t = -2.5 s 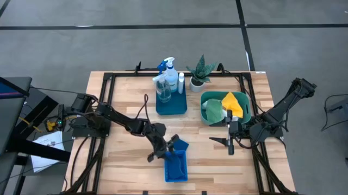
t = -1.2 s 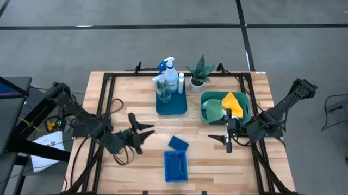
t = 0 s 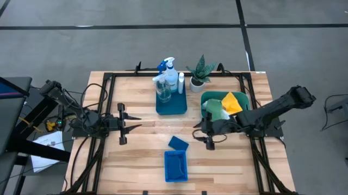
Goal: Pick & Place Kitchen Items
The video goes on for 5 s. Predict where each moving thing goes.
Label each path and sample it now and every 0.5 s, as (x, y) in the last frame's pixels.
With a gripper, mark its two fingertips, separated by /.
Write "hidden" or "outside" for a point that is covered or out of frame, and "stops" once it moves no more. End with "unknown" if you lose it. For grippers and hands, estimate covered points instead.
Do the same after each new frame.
robot's right gripper: (194, 137)/(193, 127) (188, 138)/(188, 129) (189, 146)/(189, 137) (192, 145)/(191, 136) (196, 140)/(198, 132) (199, 136)/(202, 128) (214, 139)/(219, 132) (220, 136)/(225, 129) (214, 135)/(219, 128) (210, 131)/(215, 124) (202, 143)/(204, 135)

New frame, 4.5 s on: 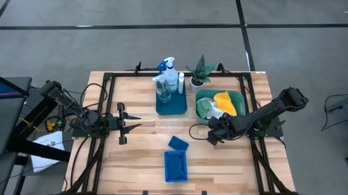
blue sponge: (178, 145) (178, 145) (178, 145) (178, 145) (178, 145) (178, 145) (179, 144) (186, 142) (192, 136) (189, 139) (183, 150)
robot's right gripper: (210, 131)/(215, 124) (202, 143)/(204, 135) (198, 150)/(197, 141) (189, 154)/(187, 146) (188, 151)/(186, 146) (187, 151)/(186, 145) (187, 148)/(186, 145) (193, 147)/(193, 147) (198, 142)/(198, 142) (195, 146)/(195, 146) (190, 155)/(190, 155)

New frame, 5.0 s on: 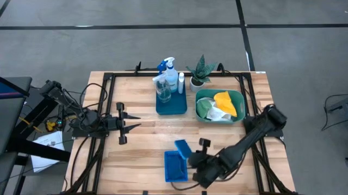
blue sponge: (183, 150) (178, 154) (175, 158) (169, 165) (170, 166) (172, 166) stops
robot's left gripper: (141, 119)/(141, 124) (136, 112)/(137, 117) (130, 106)/(132, 111) (130, 106)/(132, 111) (132, 108)/(134, 113) (133, 110)/(135, 115) stops
robot's right gripper: (190, 155)/(190, 155) (183, 160)/(183, 160) (178, 165)/(178, 165) (174, 176)/(174, 176) (175, 175)/(175, 175) (177, 173)/(177, 173) (179, 173)/(179, 173) (179, 172)/(179, 172) (181, 172)/(181, 172) (178, 175)/(178, 175) (175, 178)/(177, 175)

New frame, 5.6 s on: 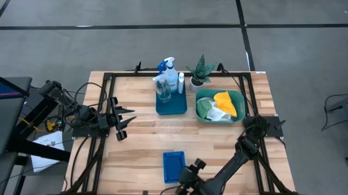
robot's left gripper: (135, 111)/(136, 116) (136, 112)/(137, 117) (136, 112)/(137, 117) (137, 111)/(139, 116) (137, 106)/(139, 111) (137, 106)/(139, 111) (137, 107)/(139, 111) (138, 108)/(139, 112) (137, 105)/(139, 110) stops
robot's right gripper: (179, 170)/(183, 165) (179, 153)/(182, 148) (176, 121)/(179, 118) (153, 127)/(153, 127) (141, 155)/(141, 155) (158, 158)/(158, 158) (197, 123)/(197, 123) (151, 146)/(151, 146) (149, 114)/(149, 114) (155, 88)/(155, 88) (150, 117)/(150, 117)

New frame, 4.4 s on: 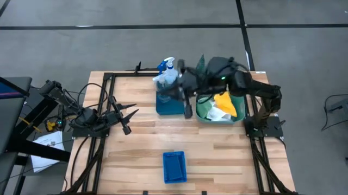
robot's right gripper: (155, 94)/(155, 94) (154, 110)/(154, 110) (142, 121)/(142, 121) (178, 112)/(178, 112) (200, 113)/(200, 113) (205, 113)/(205, 113) (209, 108)/(209, 108) (213, 108)/(213, 108) (218, 116)/(218, 116) stops

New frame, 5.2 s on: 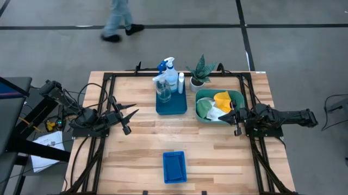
robot's left gripper: (137, 104)/(139, 109) (137, 104)/(139, 109) (133, 108)/(134, 112) (133, 105)/(133, 108) (136, 105)/(137, 108) (136, 116)/(135, 120) (136, 119)/(135, 123) (138, 121)/(137, 125) (140, 122)/(138, 126) stops

